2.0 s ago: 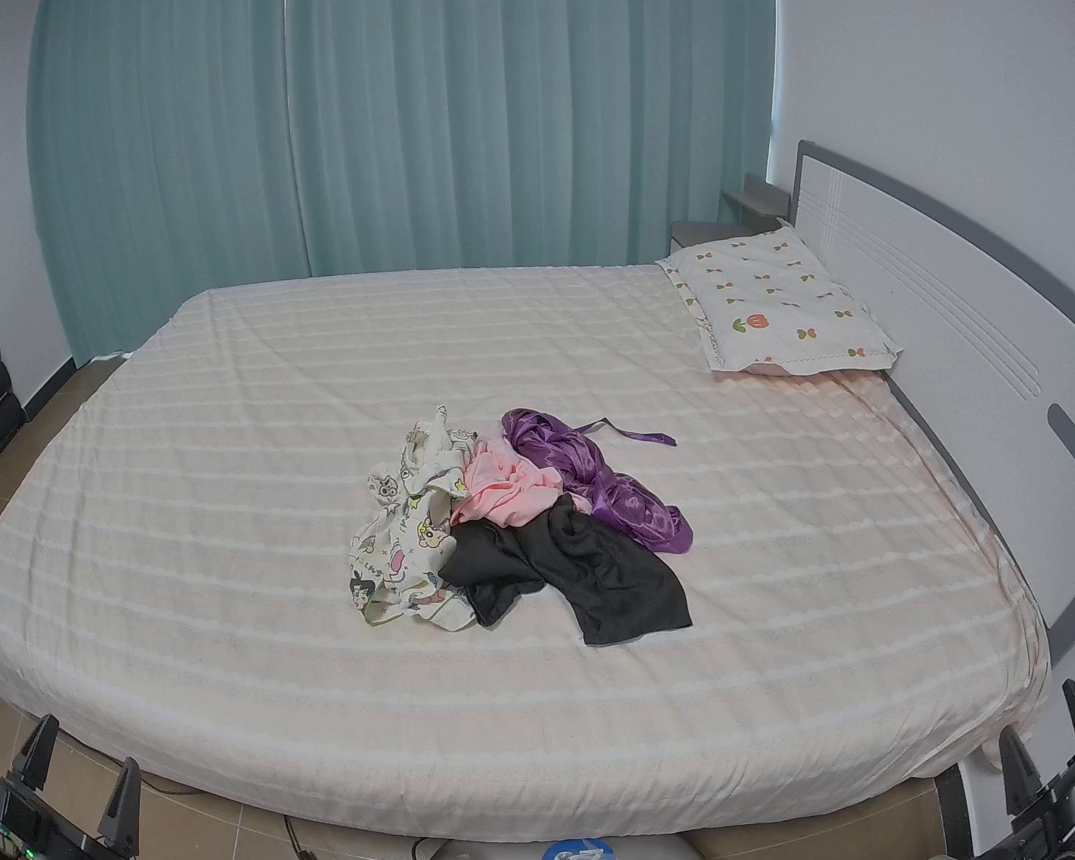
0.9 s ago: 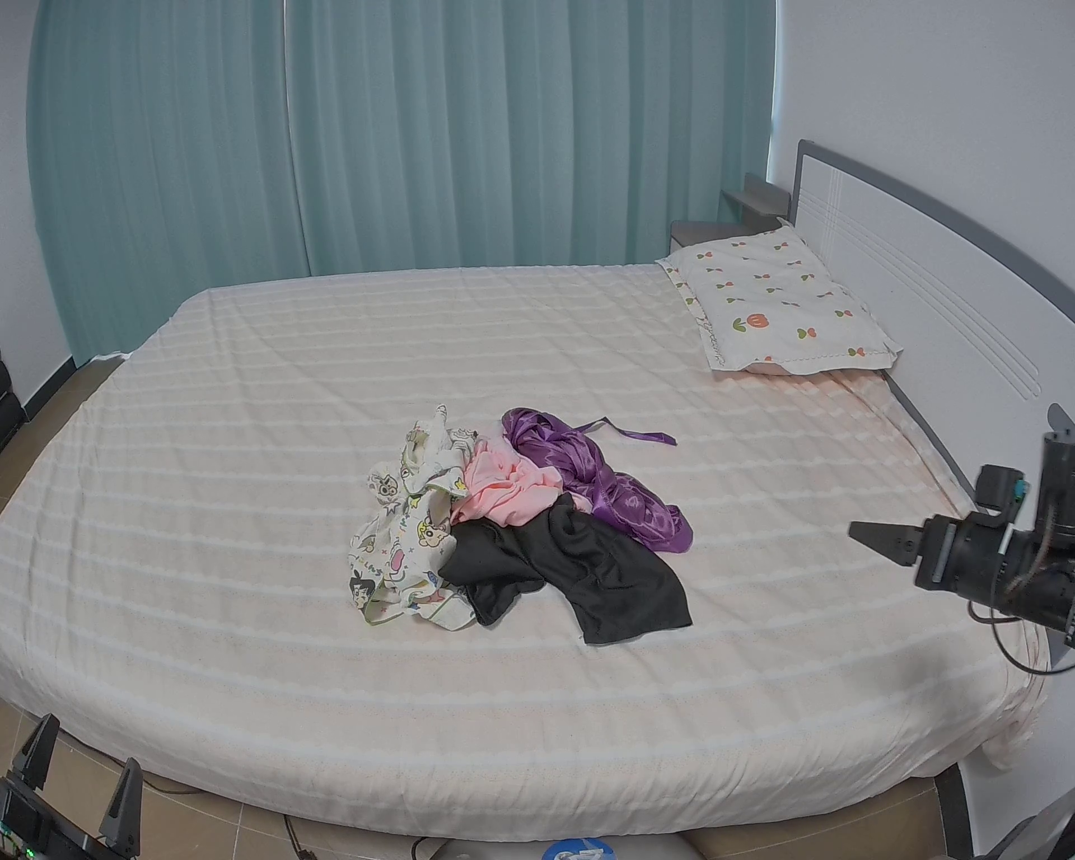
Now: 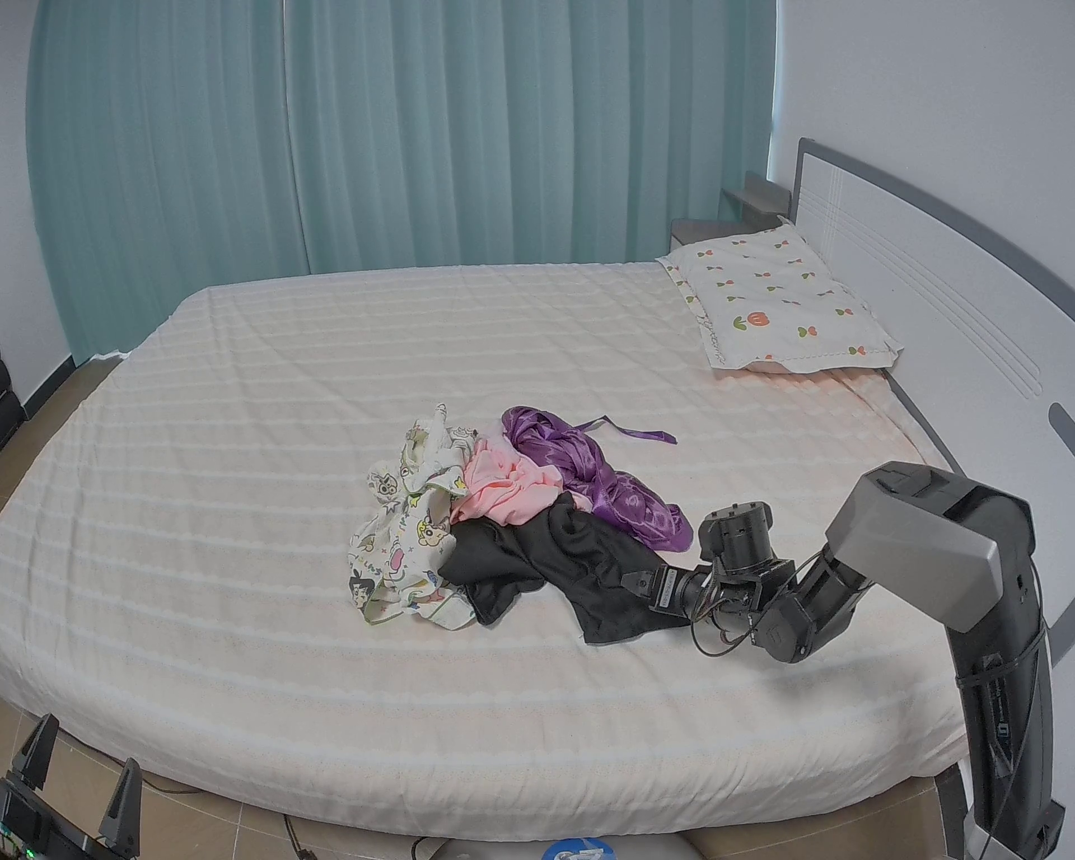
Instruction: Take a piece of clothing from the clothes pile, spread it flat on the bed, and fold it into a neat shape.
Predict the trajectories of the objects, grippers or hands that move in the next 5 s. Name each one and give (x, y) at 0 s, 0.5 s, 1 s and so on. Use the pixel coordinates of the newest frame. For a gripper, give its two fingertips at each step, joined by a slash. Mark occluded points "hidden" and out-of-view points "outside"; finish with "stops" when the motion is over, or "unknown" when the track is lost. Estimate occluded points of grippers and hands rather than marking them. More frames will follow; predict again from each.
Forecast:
robot's left gripper: (54, 717)/(132, 761) (54, 717)/(132, 761) (16, 683)/(82, 724) (72, 608)/(138, 640) (228, 567)/(309, 563) (403, 576)/(483, 564) (490, 616)/(562, 597) (479, 619)/(549, 594) (464, 617)/(534, 592) (472, 604)/(521, 586) (482, 611)/(487, 609)
robot's right gripper: (628, 578)/(690, 592) (616, 592)/(674, 603) (639, 594)/(643, 594) (658, 583)/(662, 585) (674, 578)/(677, 579) (690, 567)/(693, 569) (700, 558)/(703, 560) (707, 553)/(710, 556) (709, 552)/(713, 554) (707, 547)/(710, 549) (709, 539)/(712, 542)

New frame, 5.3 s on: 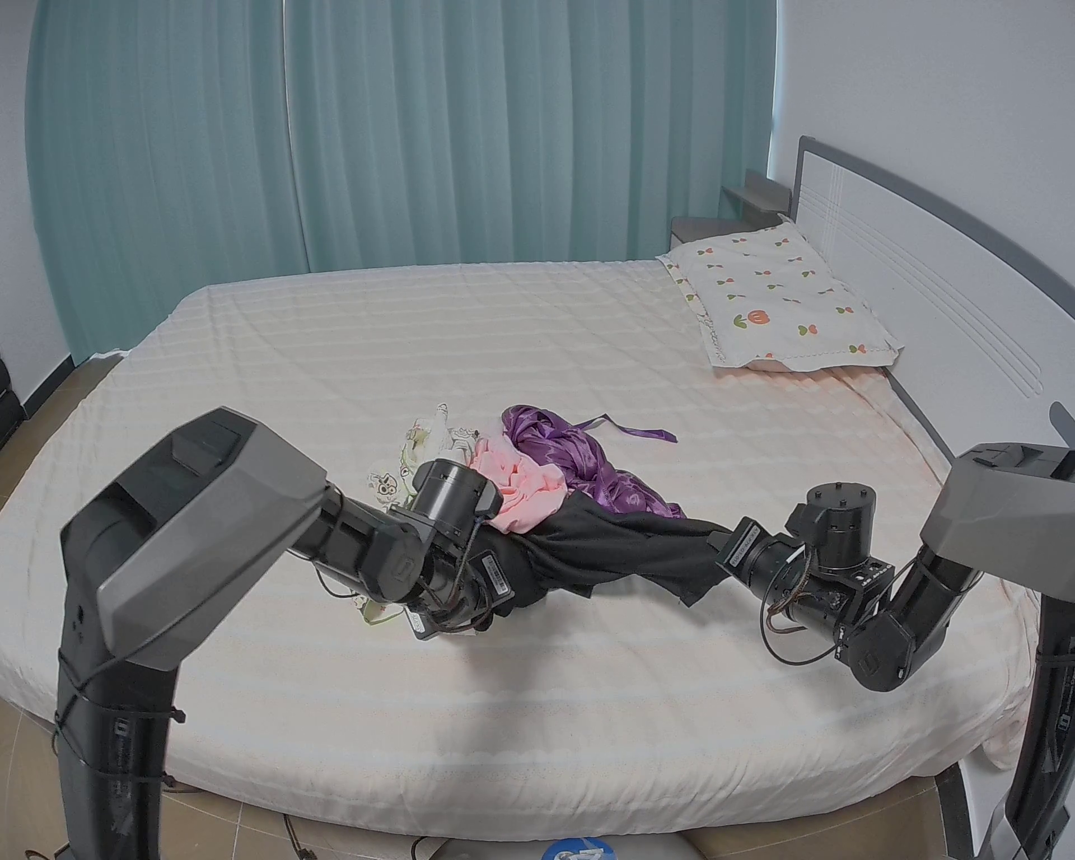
black T-shirt: (574, 559) (566, 567) (563, 574) (562, 574) (565, 548) (571, 506) (568, 525) (566, 531) (563, 525) stops
robot's left gripper: (481, 605)/(486, 603) (438, 635)/(510, 599) (438, 625)/(510, 597) (480, 629)/(484, 628) (466, 585)/(471, 582) (376, 425)/(380, 420) (399, 448)/(404, 443) (400, 468)/(404, 463) (389, 466)/(393, 462) (365, 459)/(369, 455) (354, 449)/(358, 444)
robot's right gripper: (718, 530)/(721, 533) (735, 525)/(738, 528) (740, 530)/(743, 533) (740, 532)/(743, 535) (756, 491)/(759, 495) (808, 338)/(809, 342) (726, 357)/(728, 361) (737, 373)/(739, 377) (732, 373)/(734, 377) (729, 367)/(731, 371) (711, 347)/(713, 351)

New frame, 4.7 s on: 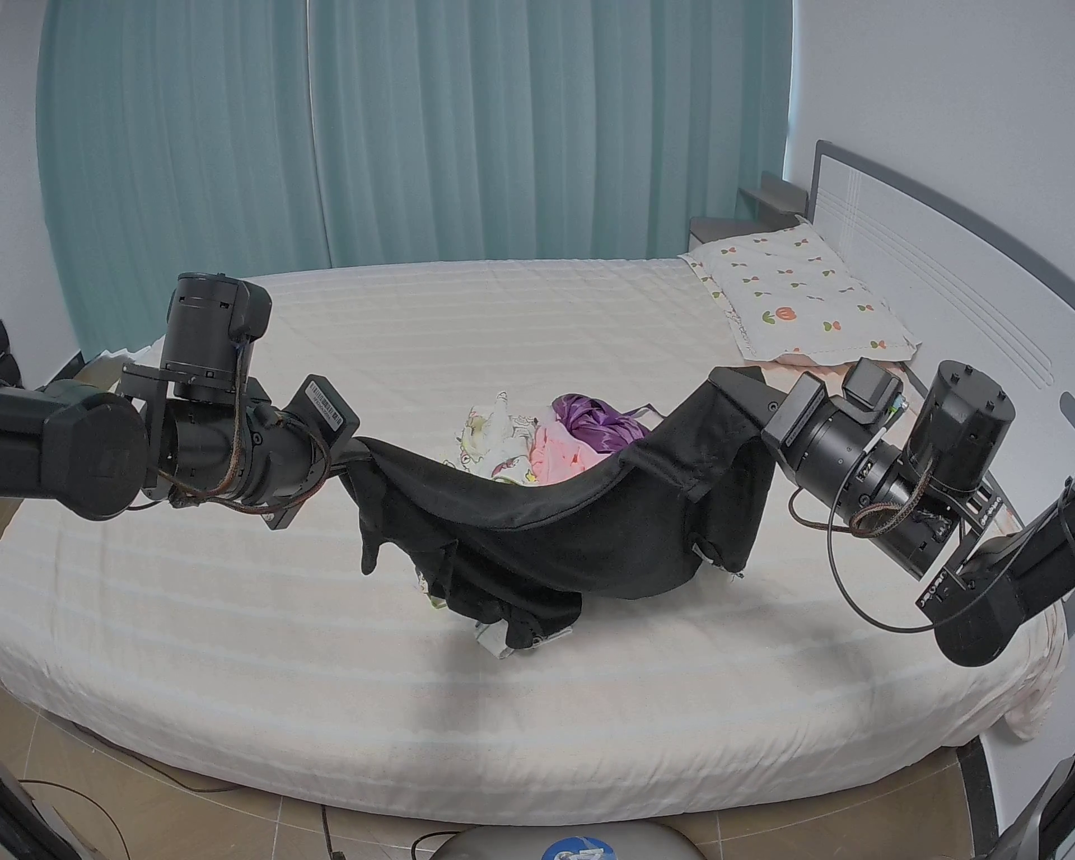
black T-shirt: (568, 522) (568, 521) (556, 526) (551, 528) (546, 530) (548, 522) (562, 499) (576, 476) (573, 464) (556, 507) (551, 566)
robot's left gripper: (362, 457)/(366, 452) (345, 439)/(349, 434) (334, 431)/(337, 426) (323, 426)/(326, 421) (316, 419)/(319, 414) (318, 446)/(321, 440) (321, 462)/(324, 457) (296, 384)/(299, 377) (322, 365)/(325, 360) (358, 379)/(361, 374) (385, 418)/(388, 413)
robot's right gripper: (717, 367)/(720, 371) (705, 333)/(708, 337) (701, 331)/(703, 335) (698, 335)/(700, 339) (706, 322)/(708, 326) (718, 351)/(720, 354) (779, 371)/(781, 375) (894, 157)/(892, 164) (794, 184)/(795, 189) (751, 248)/(752, 253) (718, 318)/(721, 322)

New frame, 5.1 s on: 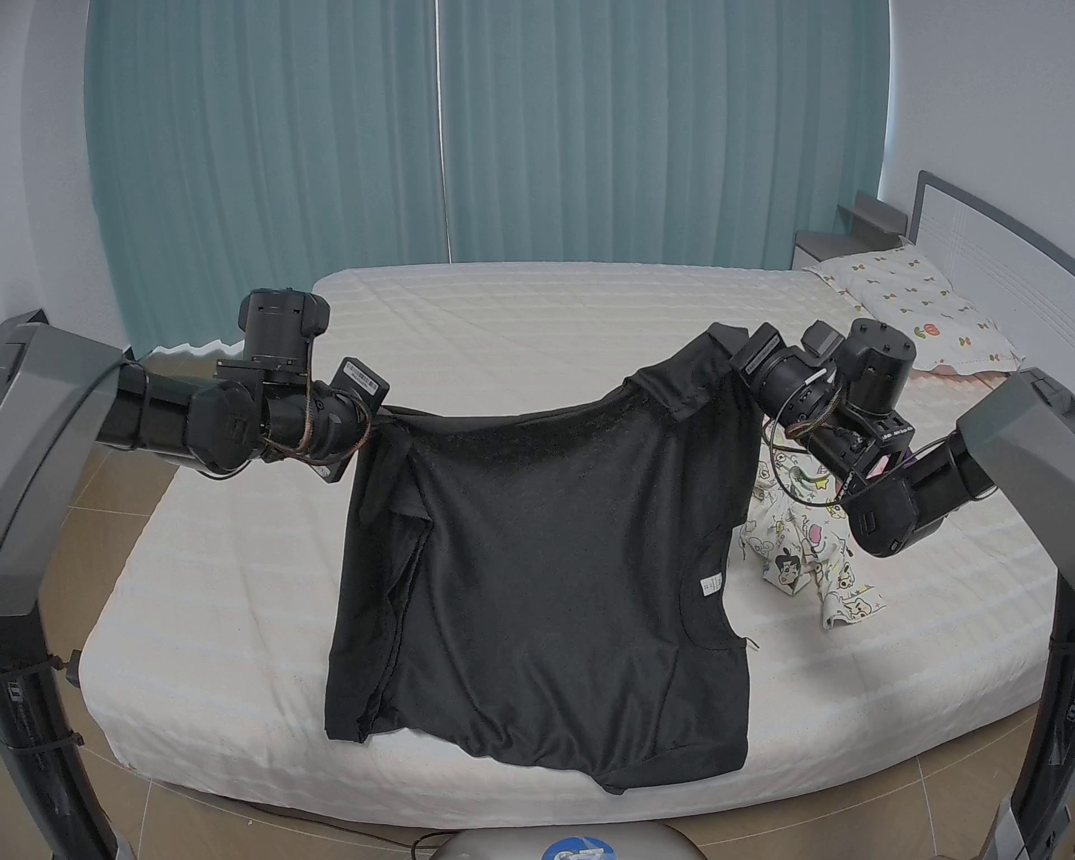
black T-shirt: (551, 578) (548, 608) (548, 638) (548, 638) (548, 638) (549, 636) (558, 624) (564, 613) stops
robot's left gripper: (392, 427)/(394, 423) (385, 468)/(416, 417) (369, 494)/(407, 435) (364, 560)/(409, 502) (358, 584)/(399, 520) (356, 584)/(393, 516) (339, 598)/(378, 532) (334, 623)/(380, 566) (343, 638)/(415, 615) (350, 654)/(426, 651) (285, 647)/(355, 640)
robot's right gripper: (714, 333)/(716, 336) (678, 369)/(709, 402) (695, 447)/(740, 484) (706, 536)/(756, 564) (688, 582)/(740, 600) (707, 600)/(710, 600) (769, 521)/(771, 523) (748, 511)/(789, 533) (753, 535)/(802, 559) (754, 547)/(804, 571) (754, 549)/(804, 573)

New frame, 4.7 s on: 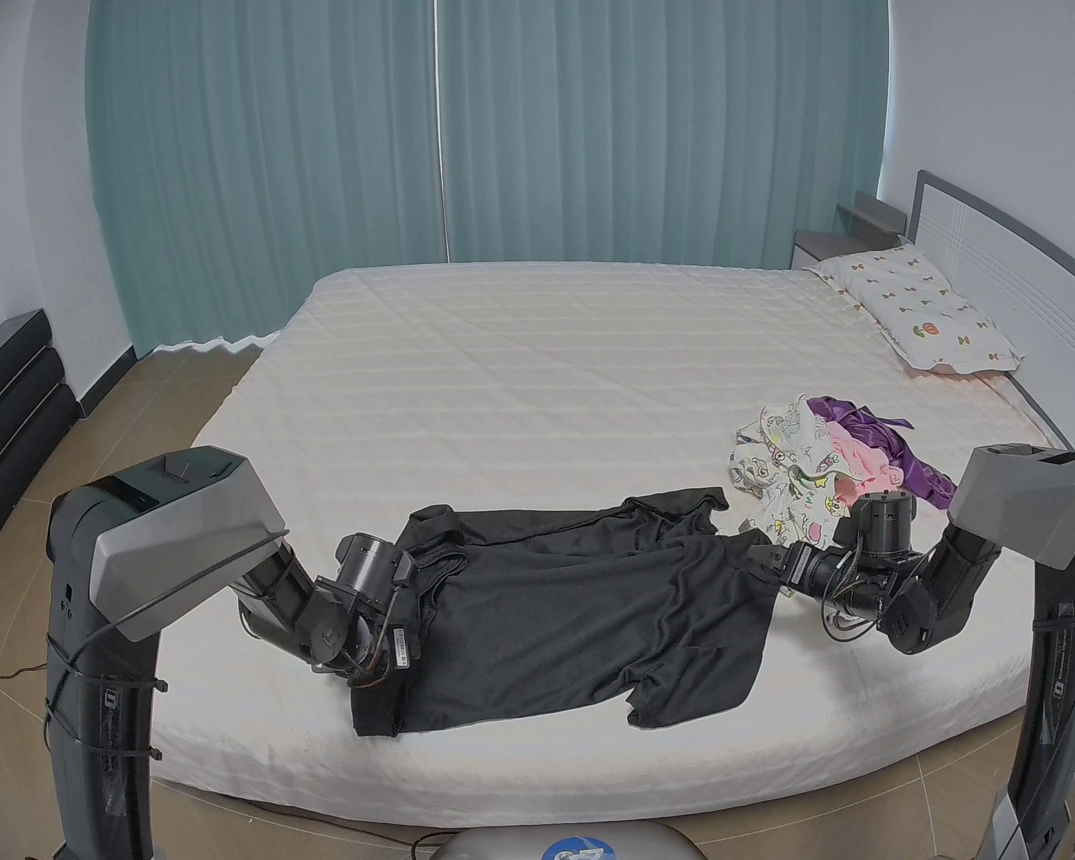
robot's left gripper: (327, 653)/(401, 649) (256, 643)/(323, 633) (254, 642)/(323, 629) (326, 657)/(402, 650) (285, 673)/(360, 678) (216, 680)/(288, 681) (242, 678)/(308, 657) (292, 669)/(358, 641) (310, 688)/(377, 662) (295, 708)/(365, 686) (318, 695)/(351, 685)
robot's right gripper: (754, 547)/(804, 571) (755, 550)/(805, 574) (757, 552)/(807, 576) (755, 553)/(805, 577) (755, 554)/(805, 578) (757, 555)/(807, 580) (761, 558)/(811, 583) (752, 602)/(802, 631) (750, 637)/(802, 664) (744, 654)/(798, 679) (728, 667)/(785, 690)

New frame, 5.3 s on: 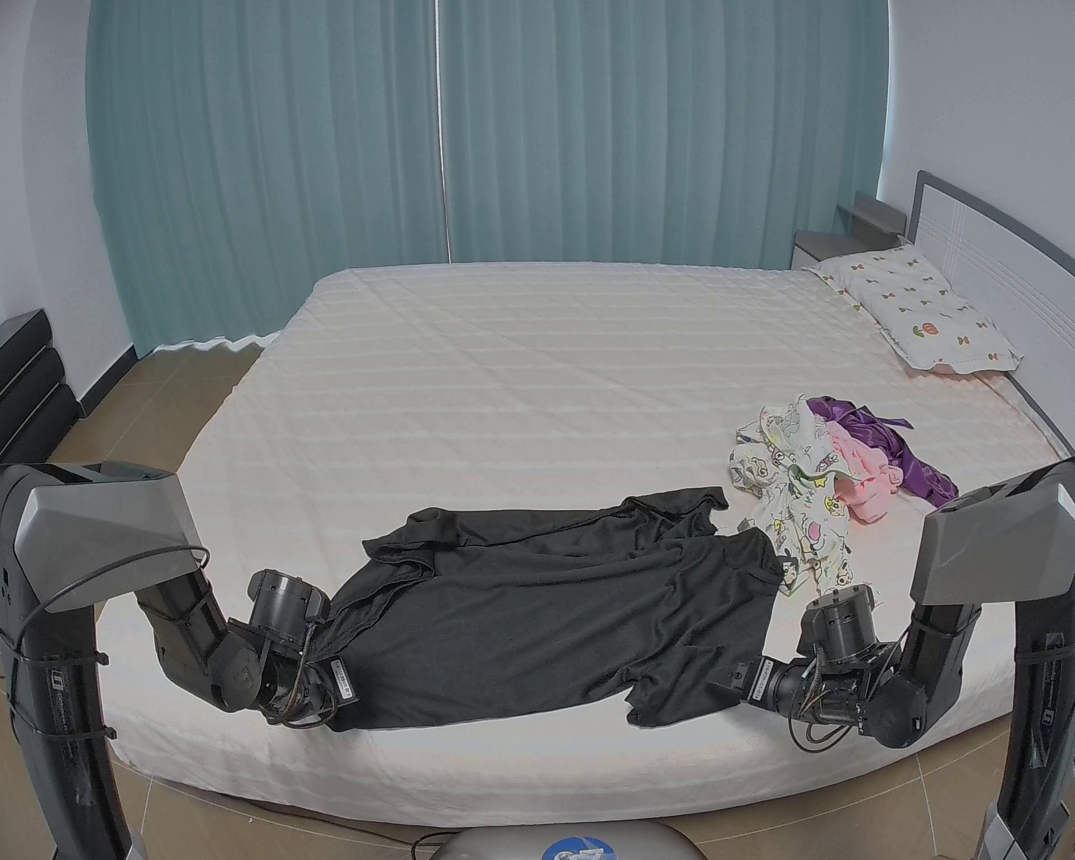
black T-shirt: (548, 615) (548, 615) (548, 615) (548, 615) (557, 622) (563, 629) (564, 633) (564, 633) (565, 633) (566, 633) (603, 630)
robot's left gripper: (333, 697)/(336, 696) (328, 702)/(332, 700) (325, 697)/(329, 696) (326, 697)/(330, 696) (316, 704)/(320, 703) (300, 724)/(304, 724) (277, 713)/(348, 696) (289, 684)/(356, 655) stops
robot's right gripper: (714, 670)/(763, 688) (746, 686)/(750, 687) (729, 664)/(781, 679) (721, 669)/(730, 671) (784, 687)/(788, 688) (812, 699)/(816, 699) (777, 649)/(832, 667) (765, 613)/(818, 637) (753, 611)/(807, 635) stops

